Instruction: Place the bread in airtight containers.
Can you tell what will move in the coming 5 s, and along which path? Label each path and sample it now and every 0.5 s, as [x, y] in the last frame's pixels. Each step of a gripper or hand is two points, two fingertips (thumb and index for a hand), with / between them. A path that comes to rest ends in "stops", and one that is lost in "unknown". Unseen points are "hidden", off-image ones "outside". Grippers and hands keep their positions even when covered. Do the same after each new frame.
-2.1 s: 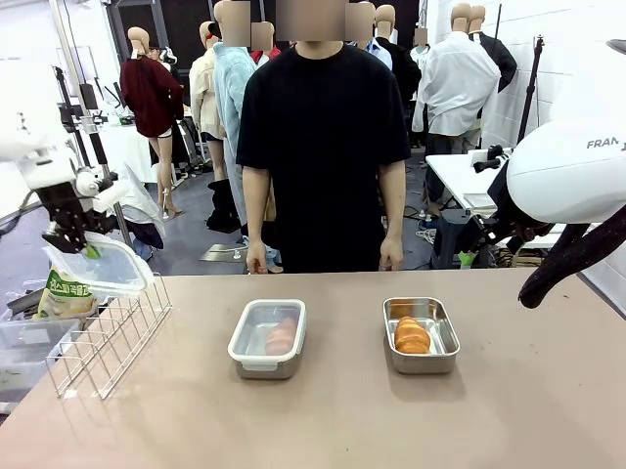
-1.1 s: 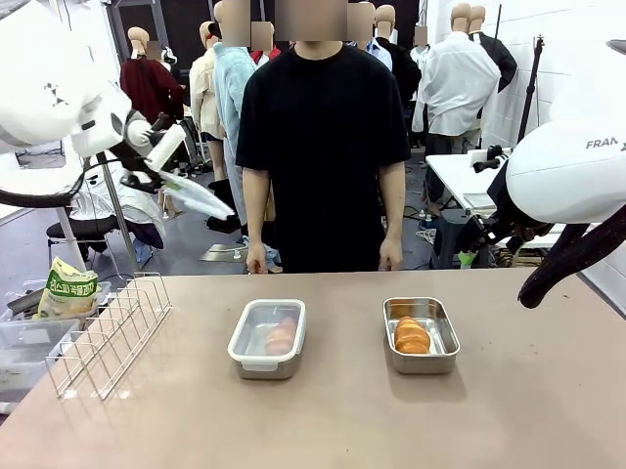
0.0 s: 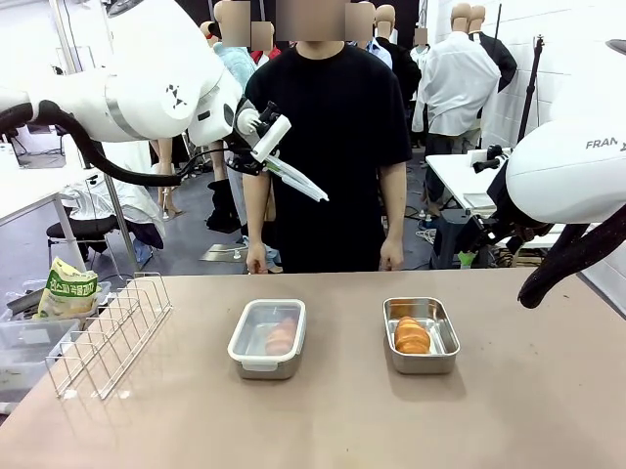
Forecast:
hand on the left: [264, 271]/[255, 276] [264, 271]/[255, 276] [265, 271]/[256, 276] [266, 270]/[258, 275] [251, 156]/[262, 175] [261, 157]/[268, 169] stops
hand on the right: [382, 267]/[393, 272] [383, 267]/[394, 272] [383, 267]/[394, 272] [381, 267]/[392, 272] [335, 167]/[336, 202] [316, 179]/[313, 189] stops
robot's left gripper: [277, 169]/[279, 167] [273, 161]/[275, 158] [276, 164]/[278, 161] [276, 164]/[278, 161] [276, 164]/[278, 161] [276, 164]/[278, 161] [275, 164]/[277, 161] [275, 164]/[277, 161] [275, 164]/[277, 161] [270, 171]/[284, 153] [259, 176]/[284, 143]

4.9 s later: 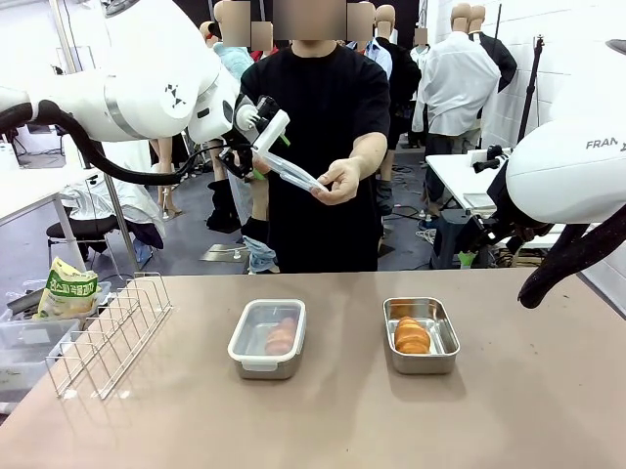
translucent plastic container lid: [291, 171] [289, 171] [289, 171] [290, 172] [343, 192] [408, 277] [421, 324] stops
hand on the left: [260, 154]/[269, 169] [259, 152]/[268, 170] [259, 152]/[268, 170] [267, 153]/[274, 173] [312, 185]/[310, 203] [374, 269]/[363, 284] [388, 310]/[374, 327] [390, 313]/[380, 328] [388, 303]/[374, 328] [412, 272]/[407, 292] [406, 273]/[403, 289]
hand on the right: [318, 181]/[312, 191] [316, 181]/[310, 191] [317, 181]/[311, 191] [321, 181]/[316, 191] [376, 184]/[376, 204] [434, 264]/[452, 281] [444, 311]/[466, 324] [443, 314]/[460, 328] [441, 315]/[461, 330] [409, 347]/[423, 372] [408, 315]/[428, 342]

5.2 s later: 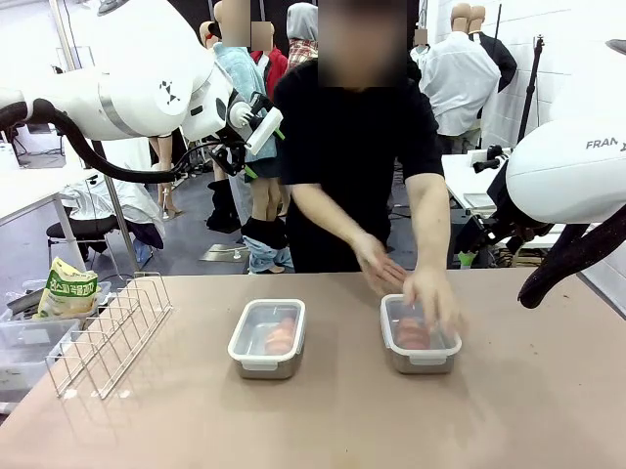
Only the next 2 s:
hand on the left: [404, 274]/[402, 287] [294, 269]/[288, 277] [250, 269]/[242, 275] [260, 269]/[250, 276] [264, 265]/[257, 273]
hand on the right: [408, 303]/[430, 330] [381, 265]/[390, 277] [372, 254]/[378, 263] [374, 260]/[380, 269] [371, 262]/[378, 269]

